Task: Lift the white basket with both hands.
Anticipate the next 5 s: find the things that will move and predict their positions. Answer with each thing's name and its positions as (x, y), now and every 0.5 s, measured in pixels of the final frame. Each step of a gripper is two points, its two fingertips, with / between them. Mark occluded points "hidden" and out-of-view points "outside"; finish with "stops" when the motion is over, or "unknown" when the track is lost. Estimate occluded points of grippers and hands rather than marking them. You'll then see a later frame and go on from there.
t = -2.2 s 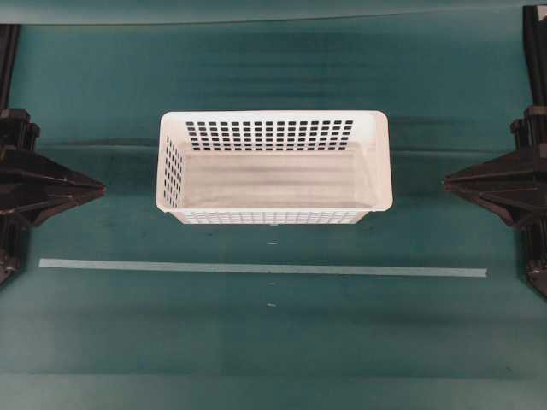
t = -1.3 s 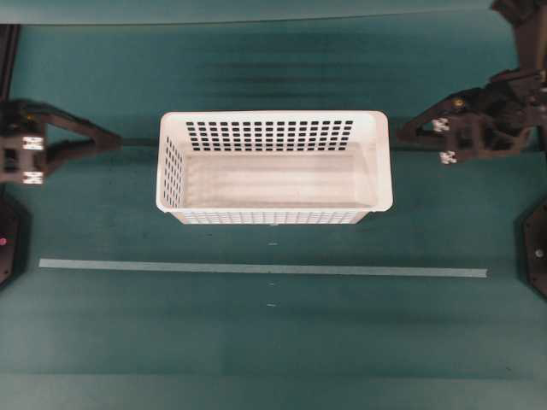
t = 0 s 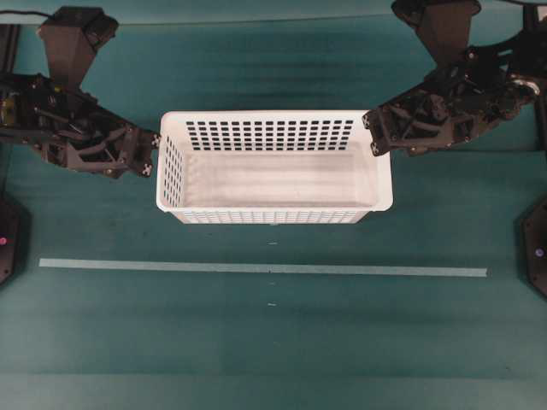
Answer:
white perforated plastic basket: (273, 167) (273, 167) (273, 167) (273, 167) (272, 167) (271, 175) (271, 184) (271, 210) (275, 229) (276, 245) (275, 251)
robot's left gripper: (155, 158)/(160, 159) (143, 155)/(194, 165) (149, 161)/(202, 166) (154, 174)/(204, 177) (179, 175)/(185, 175) (181, 174)/(186, 174) (181, 193)/(186, 193) (180, 217)/(185, 218) (184, 244)/(189, 245) (183, 257)/(188, 258) (184, 261)/(189, 262)
robot's right gripper: (384, 143)/(396, 140) (355, 153)/(413, 143) (343, 162)/(401, 159) (336, 168)/(391, 168) (359, 172)/(371, 172) (359, 172)/(371, 172) (360, 183)/(373, 183) (363, 225)/(376, 224) (366, 247)/(379, 246) (363, 262)/(376, 261) (363, 264)/(375, 263)

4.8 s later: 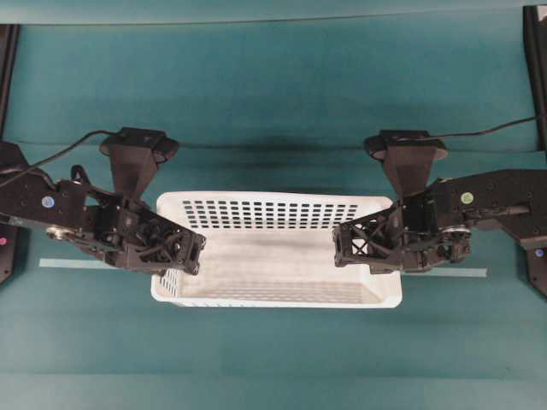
robot's left gripper: (186, 260)/(191, 261) (184, 261)/(189, 262) (183, 262)/(188, 263) (176, 260)/(199, 265) (159, 254)/(209, 264) (148, 244)/(195, 255) (119, 203)/(150, 211) (132, 169)/(139, 199) (109, 137)/(98, 199) (77, 129)/(56, 194) (75, 139)/(52, 205)
robot's right gripper: (365, 264)/(377, 263) (360, 265)/(373, 264) (361, 265)/(373, 265) (351, 265)/(377, 264) (329, 254)/(385, 251) (349, 229)/(407, 227) (327, 181)/(367, 173) (318, 173)/(347, 140) (368, 198)/(373, 130) (424, 203)/(421, 127) (424, 206)/(420, 131)

